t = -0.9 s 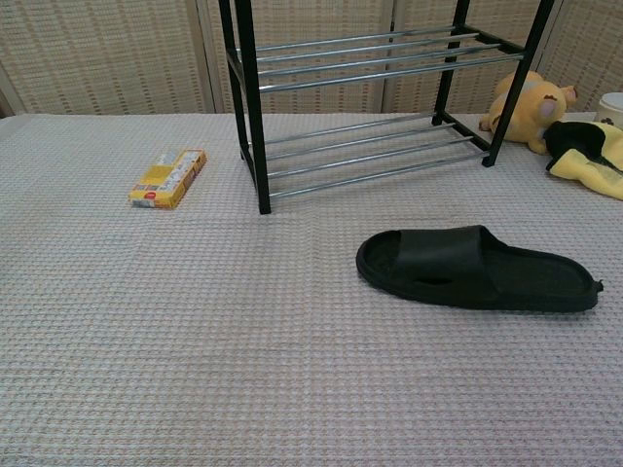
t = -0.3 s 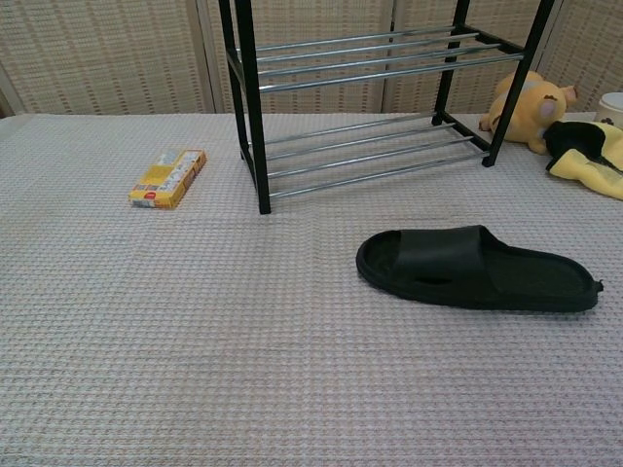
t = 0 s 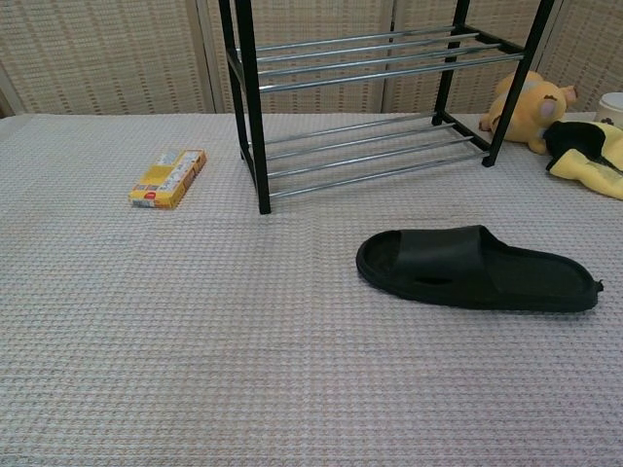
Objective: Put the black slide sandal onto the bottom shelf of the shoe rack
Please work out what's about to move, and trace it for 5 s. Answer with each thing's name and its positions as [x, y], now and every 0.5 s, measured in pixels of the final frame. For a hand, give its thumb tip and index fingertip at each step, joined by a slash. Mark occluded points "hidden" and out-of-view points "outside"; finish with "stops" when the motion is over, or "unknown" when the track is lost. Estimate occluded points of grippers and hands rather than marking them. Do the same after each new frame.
black slide sandal: [474, 270] [474, 270] [474, 270] [469, 267] [462, 252] [458, 201] [442, 166] [406, 153] [384, 147] [364, 137] [358, 153]
five-fingered robot hand: outside [595, 309]/[548, 200] [555, 312]/[515, 210] [532, 309]/[498, 225] [512, 295]/[487, 224] [505, 246]/[491, 177] [480, 208]/[477, 148] [434, 187]/[440, 139] [404, 178]/[418, 134] [382, 168]/[403, 118] [391, 171]/[406, 116]

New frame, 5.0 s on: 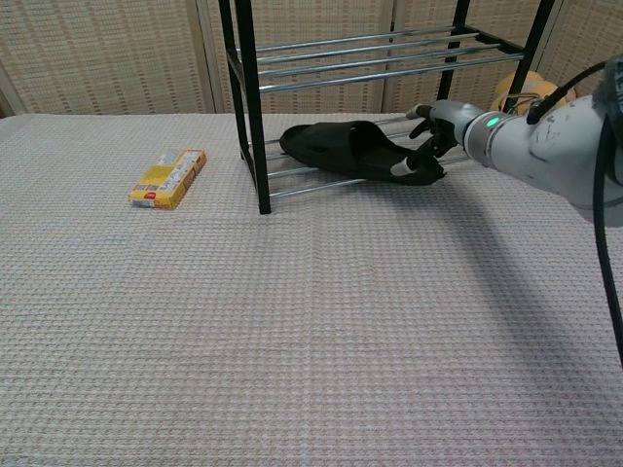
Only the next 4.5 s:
five-fingered robot hand: [391, 171]/[406, 116] [417, 171]/[420, 127] [407, 182]/[407, 136] [404, 170]/[405, 124] [440, 147]/[436, 91] [531, 195]/[513, 125] [445, 243]/[419, 179] [411, 234]/[387, 171] [509, 192]/[478, 111] outside

